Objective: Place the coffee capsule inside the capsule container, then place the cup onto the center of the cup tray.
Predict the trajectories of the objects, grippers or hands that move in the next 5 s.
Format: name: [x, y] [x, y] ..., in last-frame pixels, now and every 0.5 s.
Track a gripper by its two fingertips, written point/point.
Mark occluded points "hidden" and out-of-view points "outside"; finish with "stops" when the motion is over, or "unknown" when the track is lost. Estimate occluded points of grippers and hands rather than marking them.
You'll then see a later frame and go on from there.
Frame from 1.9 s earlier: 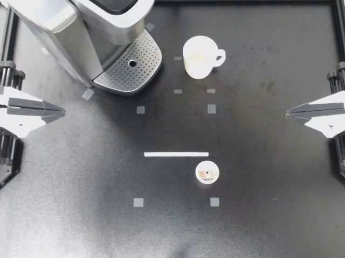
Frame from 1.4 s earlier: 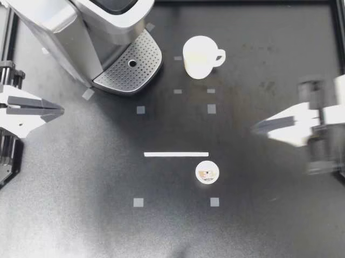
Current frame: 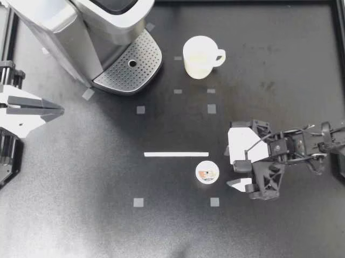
coffee capsule: [207, 173] [207, 173] [207, 173] [207, 173] [206, 172] [205, 165] [209, 155] [212, 151] [215, 148] stops
robot's left gripper: [60, 111]/[60, 114] [60, 111]/[60, 114] [60, 110]/[60, 114] [60, 111]/[60, 114] [61, 111]/[60, 114] [103, 112]/[103, 115] [123, 99]/[123, 102] [128, 64]/[129, 67] [130, 52]/[130, 54] [127, 44]/[128, 46] [129, 29]/[130, 31]
robot's right gripper: [231, 189]/[228, 149] [221, 189]/[219, 149] [214, 194]/[211, 154] [210, 194]/[206, 155] [208, 184]/[207, 160] [206, 177]/[205, 151] [213, 169]/[212, 142] [216, 160]/[216, 134] stops

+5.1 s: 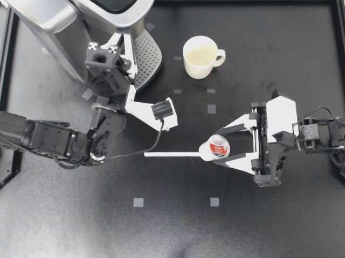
coffee capsule: [215, 148] [214, 148] [210, 147] [205, 144] [193, 123] [179, 71] [165, 19] [149, 8] [139, 10] [137, 10] [134, 12]
silver coffee machine lid: [113, 7] [107, 2] [105, 1] [96, 1] stops
robot's left gripper: [129, 28]/[130, 30] outside outside outside outside outside outside outside stops
robot's right gripper: [219, 160]/[219, 134] [218, 159]/[218, 134] [214, 158]/[214, 132] [210, 155]/[211, 130] [200, 138]/[202, 111] [187, 61]/[195, 29] [171, 21]/outside [148, 20]/outside [139, 22]/outside [137, 22]/outside [130, 32]/outside

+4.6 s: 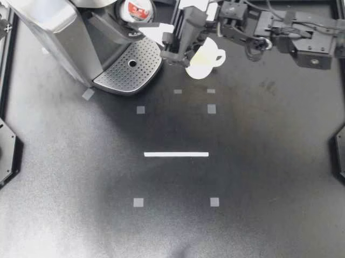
silver coffee machine lid: [94, 0] [94, 0] [94, 0] [94, 0] [98, 0] [107, 2] [109, 3] [113, 6] stops
robot's left gripper: outside outside outside outside outside outside outside [118, 2]/[120, 4] [133, 16]/[135, 18] [105, 11]/[107, 14] [82, 26]/[84, 29]
robot's right gripper: [135, 23]/outside [130, 32]/outside [158, 29]/outside [186, 39]/[199, 2] [196, 40]/[210, 3] [204, 41]/[218, 4] [214, 44]/[227, 7] [215, 47]/[228, 11] [215, 57]/[228, 22] [231, 68]/[239, 35] [247, 63]/[249, 34]

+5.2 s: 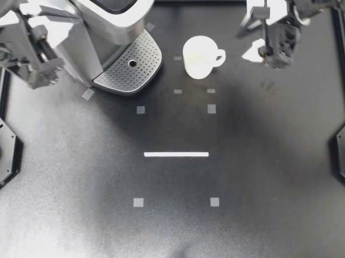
white cup: [201, 57] [201, 57] [201, 57] [201, 57] [201, 55] [192, 51] [159, 52] [146, 51] [138, 51] [136, 53] [136, 54]
robot's left gripper: [77, 23]/[79, 26] [67, 22]/[69, 25] [68, 23]/[70, 26] [69, 24]/[71, 27] [70, 25]/[72, 28] [69, 24]/[71, 27] [62, 25]/[64, 28] [61, 26]/[63, 29] [63, 27]/[64, 30] [64, 28]/[66, 31] [69, 20]/[71, 23]
robot's right gripper: [240, 60]/[240, 33] [229, 61]/[230, 36] [225, 64]/[226, 40] [221, 67]/[221, 47] [221, 59]/[221, 55] [212, 55]/[212, 51] [177, 56]/[177, 52] [162, 54]/[162, 50] [158, 54]/[158, 50] [156, 59]/[156, 47] [165, 62]/[164, 39]

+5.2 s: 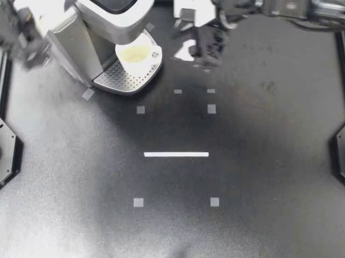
robot's left gripper: outside/[75, 1] outside outside outside outside outside outside outside outside outside [105, 35]/[105, 39]
robot's right gripper: [174, 59]/[175, 34] [193, 64]/[194, 50] [197, 69]/[199, 55] [197, 69]/[199, 55] [197, 69]/[199, 55] [198, 69]/[199, 55] [197, 69]/[199, 55] [198, 70]/[200, 56] [199, 71]/[200, 57] [202, 66]/[203, 52] [211, 87]/[214, 69]

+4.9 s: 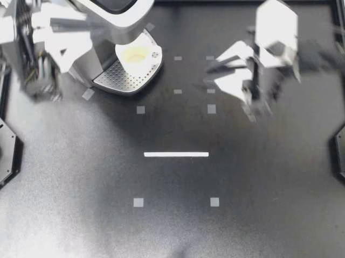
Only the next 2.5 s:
robot's left gripper: [107, 30]/[108, 33] [105, 67]/[105, 70] [115, 91]/[115, 95] [116, 94]/[116, 97] stops
robot's right gripper: [208, 84]/[210, 67] [225, 97]/[229, 78] stops

